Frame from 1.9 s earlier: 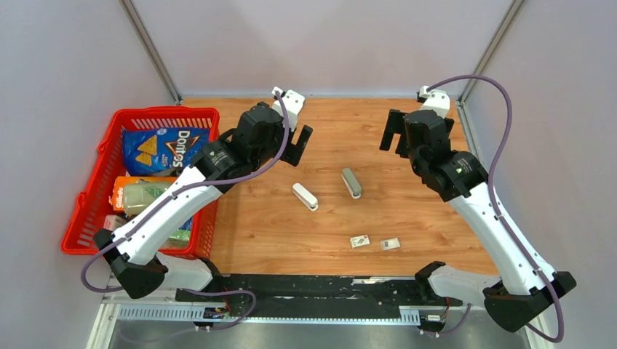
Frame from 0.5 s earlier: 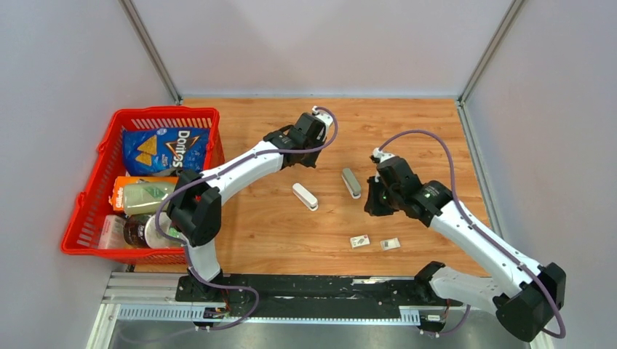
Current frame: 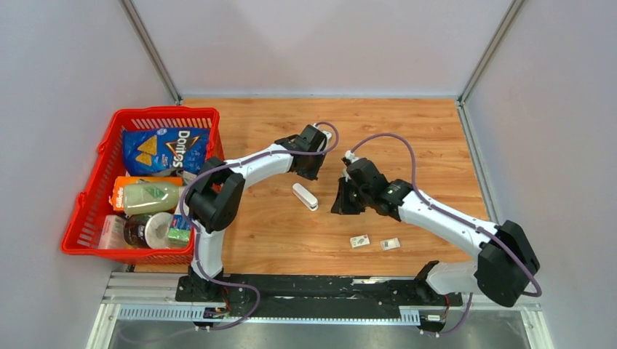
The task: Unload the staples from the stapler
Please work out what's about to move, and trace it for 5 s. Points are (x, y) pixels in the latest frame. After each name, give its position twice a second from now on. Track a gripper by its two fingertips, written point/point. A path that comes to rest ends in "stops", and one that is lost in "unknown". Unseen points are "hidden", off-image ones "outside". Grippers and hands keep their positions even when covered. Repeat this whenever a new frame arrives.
white stapler: (305, 197) (303, 197) (303, 200) (302, 199) (302, 199) (304, 200) (304, 200) (304, 199) (304, 198) (313, 192) (318, 195)
robot's left gripper: (312, 177)/(312, 177) (301, 188)/(301, 188) (293, 195)/(293, 195) (291, 196)/(291, 196) (285, 189)/(285, 189) (291, 183)/(303, 187) (296, 190)/(305, 193) (298, 190)/(303, 191) (300, 191)/(300, 191) (310, 185)/(310, 185) (317, 189)/(317, 189)
robot's right gripper: (332, 210)/(332, 210) (315, 215)/(315, 215) (311, 207)/(311, 207) (308, 193)/(308, 193) (313, 190)/(322, 191) (322, 192)/(336, 193) (329, 195)/(343, 196) (330, 198)/(344, 199) (329, 200)/(342, 200) (321, 201)/(338, 203) (320, 199)/(338, 201)

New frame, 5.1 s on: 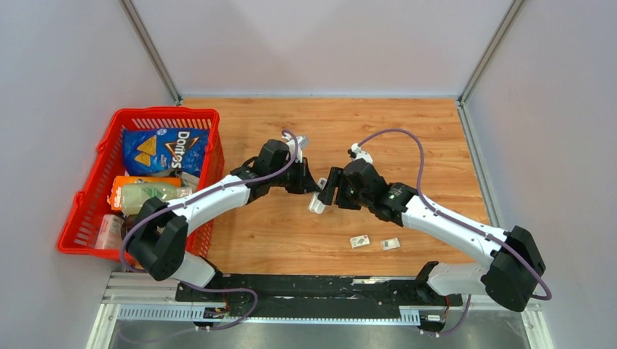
white stapler: (319, 196) (319, 196) (321, 194) (322, 194) (311, 188) stops
robot's left gripper: (318, 189)/(318, 189) (318, 188)/(318, 188) (316, 187)/(319, 187) (299, 175)/(315, 176) (258, 179)/(277, 179) (249, 185)/(269, 185) (258, 183)/(279, 185) (280, 176)/(298, 180) (299, 172)/(318, 179) (299, 174)/(316, 181) (301, 178)/(314, 183)
robot's right gripper: (319, 196)/(336, 199) (321, 191)/(332, 194) (322, 189)/(329, 191) (322, 189)/(330, 190) (310, 182)/(317, 183) (307, 184)/(314, 186) (303, 179)/(320, 182) (336, 168)/(360, 170) (353, 191)/(377, 190) (353, 202)/(377, 200) (351, 202)/(375, 200)

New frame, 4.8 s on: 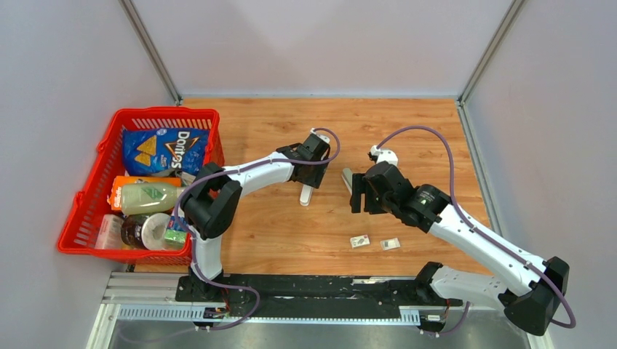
white stapler: (308, 190) (306, 190) (312, 190) (311, 213) (310, 224) (310, 229) (309, 232) (310, 233) (309, 230) (301, 229) (303, 217)
robot's left gripper: (300, 177)/(315, 183) (305, 181)/(312, 183) (313, 179)/(319, 182) (316, 204)/(320, 209) (316, 216)/(317, 222) (318, 219)/(318, 225) (318, 222)/(318, 228) (322, 222)/(321, 228) (321, 214)/(321, 221) (317, 214)/(317, 221) (315, 192)/(317, 199)
robot's right gripper: (352, 202)/(375, 200) (351, 203)/(374, 201) (350, 202)/(372, 199) (340, 202)/(354, 192) (327, 218)/(332, 210) (324, 223)/(328, 216) (323, 230)/(324, 225) (324, 233)/(324, 232) (322, 231)/(323, 230) (315, 236)/(315, 234) (308, 257)/(308, 256)

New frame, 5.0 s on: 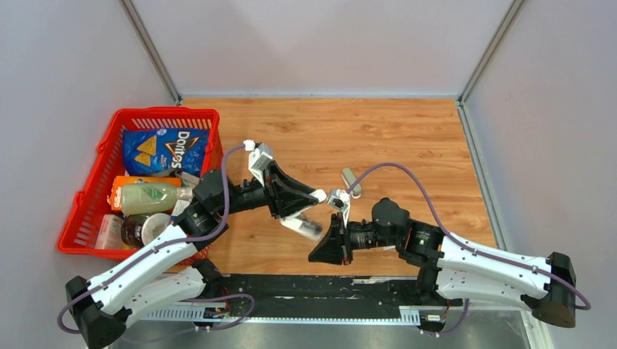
white stapler: (303, 216) (304, 204) (297, 199) (292, 196) (291, 198) (289, 203) (287, 208) (284, 212) (284, 211) (289, 203) (290, 197)
small strip of staples: hidden hidden hidden hidden hidden hidden hidden (294, 244) (299, 262) (301, 267) (301, 267)
robot's left gripper: (316, 190)/(317, 197) (312, 181)/(315, 187) (302, 177)/(307, 181) (293, 174)/(299, 176) (292, 173)/(298, 174) (293, 175)/(300, 176) (294, 178)/(301, 179) (294, 185)/(301, 186) (293, 187)/(300, 188) (292, 183)/(299, 184) (289, 175)/(296, 177)
robot's right gripper: (308, 259)/(308, 258) (317, 255)/(317, 255) (320, 208)/(320, 208) (306, 187)/(306, 187) (297, 196)/(297, 196) (291, 212)/(291, 212) (288, 216)/(288, 216) (287, 219)/(287, 219) (288, 219)/(288, 219) (298, 213)/(298, 213) (309, 212)/(309, 212)

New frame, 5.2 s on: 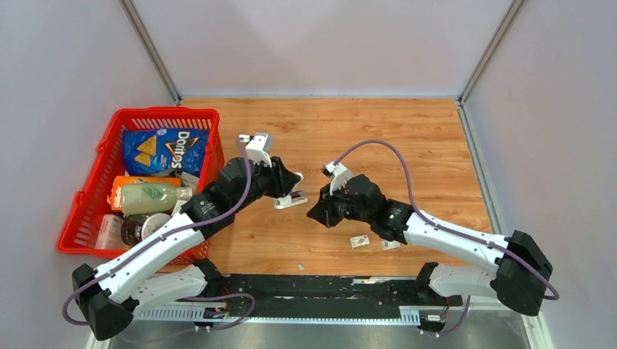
white stapler: (290, 194) (291, 194) (293, 187) (296, 179) (307, 181) (321, 201) (313, 198) (299, 182) (280, 157) (287, 155) (289, 159)
robot's left gripper: (291, 174)/(298, 175) (292, 177)/(299, 178) (295, 174)/(301, 175) (301, 166)/(306, 167) (315, 163)/(320, 163) (340, 197)/(344, 198) (323, 177)/(329, 180) (298, 166)/(305, 167) (278, 143)/(285, 143) (286, 149)/(292, 150) (287, 147)/(294, 147)
robot's right gripper: (308, 214)/(308, 214) (299, 202)/(299, 202) (299, 195)/(299, 195) (302, 183)/(302, 183) (311, 185)/(311, 185) (312, 213)/(312, 213) (305, 201)/(305, 201) (333, 175)/(334, 175) (342, 198)/(351, 196) (338, 206)/(358, 201) (336, 207)/(359, 200)

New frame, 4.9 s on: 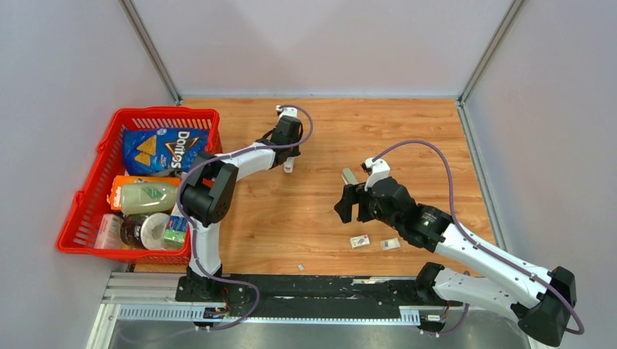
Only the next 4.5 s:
robot's left gripper: (287, 147)/(293, 147) (280, 159)/(294, 159) (291, 139)/(306, 140) (344, 142)/(356, 145) (356, 167)/(361, 168) (352, 172)/(354, 173) (344, 176)/(345, 176) (335, 183)/(336, 183) (326, 180)/(335, 183) (337, 170)/(356, 177)
robot's right gripper: (336, 207)/(359, 200) (335, 208)/(358, 202) (343, 201)/(370, 197) (362, 194)/(367, 194) (358, 195)/(358, 195) (353, 201)/(353, 201) (358, 191)/(358, 191) (355, 183)/(355, 183) (363, 170)/(376, 173) (377, 170)/(400, 176)

